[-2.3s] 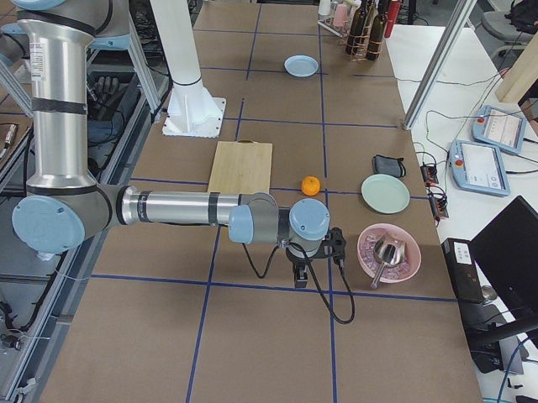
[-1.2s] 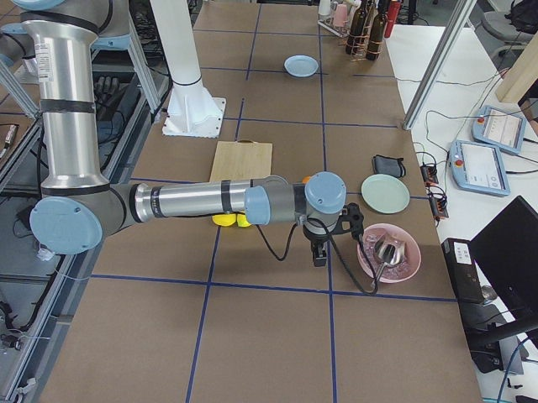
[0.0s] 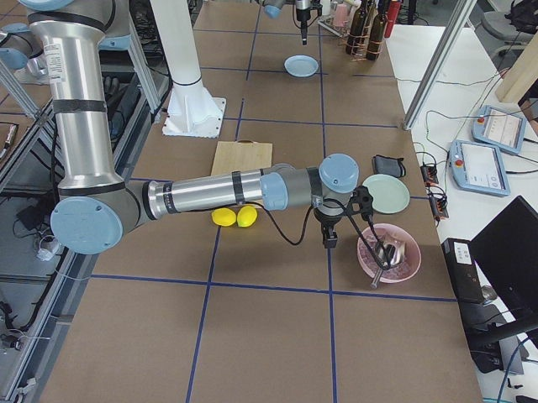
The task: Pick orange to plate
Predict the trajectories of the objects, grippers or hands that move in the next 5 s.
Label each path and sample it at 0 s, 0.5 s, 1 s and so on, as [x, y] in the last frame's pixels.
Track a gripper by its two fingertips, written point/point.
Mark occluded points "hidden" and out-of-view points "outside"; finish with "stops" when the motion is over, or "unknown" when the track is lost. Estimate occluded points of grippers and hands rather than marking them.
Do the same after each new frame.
light blue plate: [301, 65] [301, 65] [301, 65] [301, 64] [303, 59] [304, 55] [306, 65] [309, 92] [307, 108] hidden hidden
robot's left gripper: [306, 36]/[305, 43] [300, 49]/[301, 56] [300, 52]/[300, 58] [300, 53]/[301, 58] [300, 54]/[300, 55] [296, 42]/[296, 43] [311, 47]/[311, 47] [305, 79]/[306, 79] [300, 99]/[300, 99] [296, 105]/[296, 105] [300, 97]/[305, 100]
robot's right gripper: [321, 214]/[326, 242] [322, 210]/[326, 238] [323, 209]/[326, 237] [322, 210]/[326, 237] [321, 210]/[325, 238] [322, 207]/[326, 235] [324, 199]/[327, 227] [325, 173]/[326, 198] [325, 153]/[324, 176] [322, 148]/[321, 170] [315, 153]/[315, 173]

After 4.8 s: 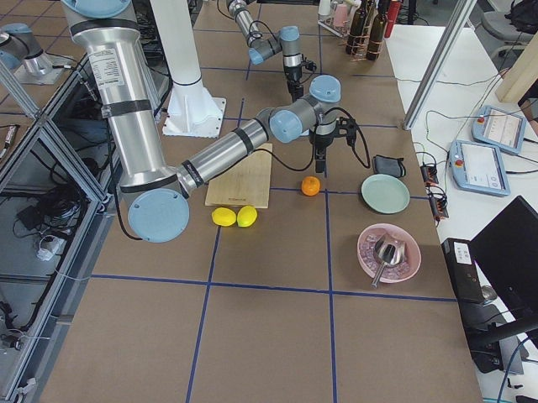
orange fruit: [311, 186] [311, 186] [311, 186] [311, 186] [311, 186] [311, 182] [312, 173] [310, 152] [307, 133] [306, 126] [306, 120]
robot's left gripper: [296, 102]/[299, 105] [305, 86]/[311, 91] [311, 68]/[315, 74] [312, 59]/[316, 64] [312, 57]/[316, 63] [312, 57]/[316, 63] [313, 55]/[317, 61] [317, 36]/[318, 44] [319, 7]/[315, 17] outside outside
robot's right gripper: [319, 150]/[319, 171] [311, 156]/[312, 175] [310, 166]/[311, 183] [309, 171]/[310, 188] [309, 176]/[311, 192] [310, 176]/[312, 192] [311, 171]/[313, 184] [311, 144]/[313, 157] [305, 120]/[307, 132] [303, 113]/[305, 123] [303, 112]/[305, 121]

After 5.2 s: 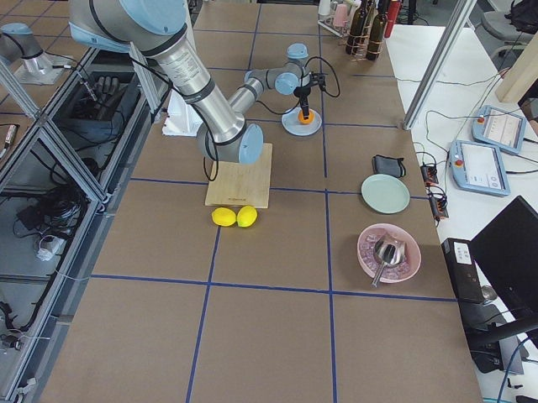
robot's right gripper: [303, 107]/[306, 119] [308, 103]/[311, 116] [315, 129]/[322, 144] [321, 173]/[330, 194] [317, 229]/[328, 256] [305, 258]/[313, 289] [304, 267]/[307, 299] [305, 269]/[307, 301] [303, 264]/[303, 295] stops

